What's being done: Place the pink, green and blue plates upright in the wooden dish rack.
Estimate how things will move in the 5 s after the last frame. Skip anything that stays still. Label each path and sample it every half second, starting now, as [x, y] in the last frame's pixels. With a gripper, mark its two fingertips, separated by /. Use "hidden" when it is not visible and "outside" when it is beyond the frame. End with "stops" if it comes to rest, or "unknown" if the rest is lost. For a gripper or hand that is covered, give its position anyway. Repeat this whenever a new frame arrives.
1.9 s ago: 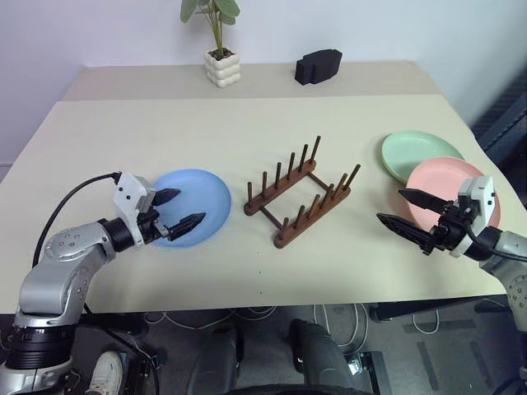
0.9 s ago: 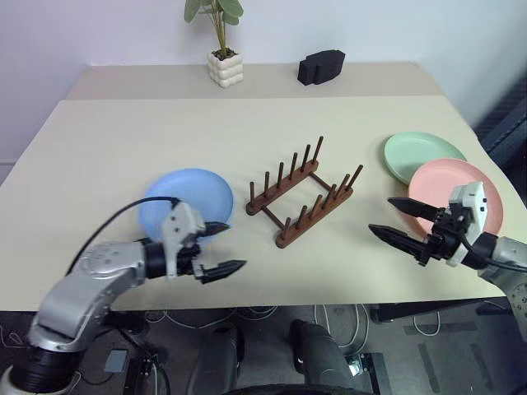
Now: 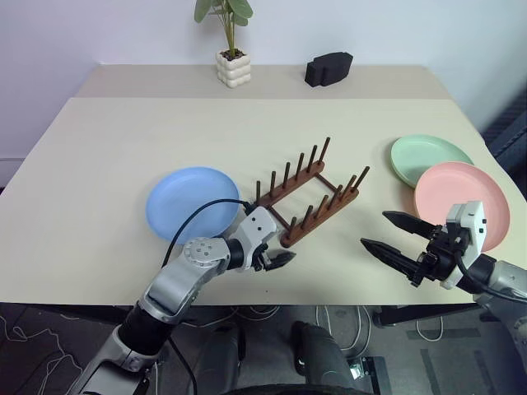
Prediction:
wooden dish rack: [309, 195] [316, 192] [330, 201] [333, 205] [333, 205] [333, 205] [333, 202] [330, 190] [327, 184] stops
blue plate: [193, 205] [193, 205] [189, 205] [181, 204] stops
left gripper: [276, 229]/[296, 253] [281, 226]/[289, 240] [286, 227]/[290, 240] [278, 217]/[282, 245] [285, 238]/[287, 254] [295, 249]/[296, 253] [297, 239]/[297, 242] [295, 229]/[296, 232] [289, 223]/[290, 226] [280, 231]/[281, 234] [272, 237]/[273, 240]
right gripper: [382, 213]/[360, 239] [378, 221]/[355, 246] [375, 235]/[351, 258] [377, 238]/[353, 262] [378, 248]/[367, 260] [379, 252]/[377, 255] [374, 238]/[372, 240] [364, 219]/[363, 222] [362, 212]/[360, 215] [382, 217]/[372, 223] [413, 220]/[388, 232]

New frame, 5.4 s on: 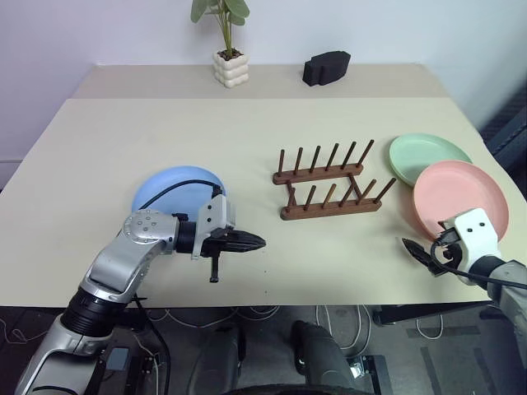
pink plate: [461, 206] [466, 208] [468, 131] [434, 96] [396, 110] [395, 127] [389, 148] [385, 153] stops
green plate: [431, 164] [441, 160] [435, 163] [431, 165] [431, 165] [431, 165] [431, 165] [429, 164] [433, 162] [438, 160] [428, 154]
left gripper: [266, 241]/[266, 244] [273, 241]/[274, 245] [278, 236]/[278, 239] [277, 233]/[277, 236] [274, 234]/[274, 237] [274, 233]/[274, 236] [274, 232]/[274, 236] [275, 233]/[275, 236] [276, 232]/[276, 235] stops
right gripper: [438, 222]/[402, 239] [436, 221]/[422, 227] [441, 154]/[431, 159] [432, 113]/[424, 117] [417, 112]/[413, 113] [417, 122]/[413, 124] [417, 129]/[412, 131] [480, 144]/[455, 149] [469, 160]/[447, 166] [435, 176]/[422, 180] [413, 176]/[407, 180]

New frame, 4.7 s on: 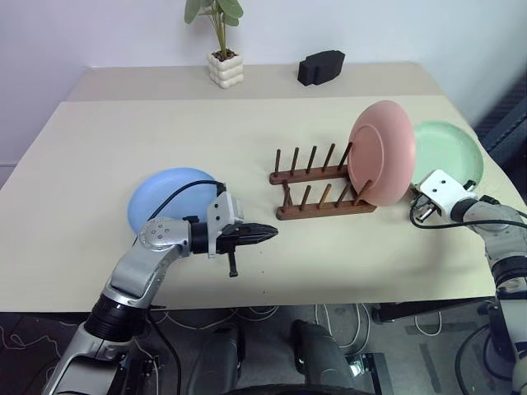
green plate: [441, 159] [413, 146] [375, 127] [347, 117] [350, 128] [348, 142] [347, 155] [345, 158] [340, 156] stops
blue plate: [175, 206] [176, 205] [177, 205] [179, 204] [179, 204] [179, 204] [179, 204] [178, 204] [174, 206] [175, 205] [181, 186]
left gripper: [278, 230]/[278, 233] [280, 231]/[280, 234] [280, 232]/[280, 236] [281, 234]/[281, 237] [280, 232]/[280, 235] [281, 231]/[281, 234] [281, 231]/[281, 233] [268, 219]/[273, 226] [196, 179]/[219, 197] [134, 206]/[150, 195] [144, 177]/[147, 172]
right gripper: [422, 183]/[413, 186] [404, 168]/[397, 171] [381, 147]/[374, 150] [363, 132]/[357, 134] [364, 136]/[358, 137] [367, 129]/[356, 138] [370, 122]/[353, 138] [365, 111]/[337, 147] [267, 158]/[250, 203] [252, 160]/[233, 201] [252, 157]/[234, 199]

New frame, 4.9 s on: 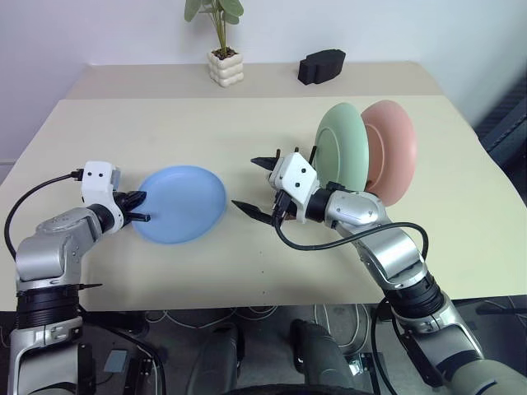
blue plate: [178, 204] [197, 127] [228, 109] [236, 111] [240, 114] [257, 101] [286, 89] [295, 110] [297, 145] [299, 160] [304, 160]
left gripper: [143, 198]/[147, 193] [153, 106]/[156, 102] [183, 76]/[188, 73] [179, 69]/[190, 66] [122, 33]/[160, 26] [130, 81]/[165, 81] [204, 170]/[228, 191] [225, 194]/[245, 220] [228, 196]/[248, 224] [231, 194]/[251, 222] [236, 190]/[254, 217]
right gripper: [250, 160]/[231, 201] [254, 148]/[240, 190] [244, 143]/[237, 180] [238, 162]/[240, 174] [238, 163]/[240, 170] [255, 140]/[254, 145] [287, 110]/[282, 113] [297, 120]/[292, 122] [306, 128]/[293, 130] [338, 126]/[314, 138] [398, 123]/[363, 158]

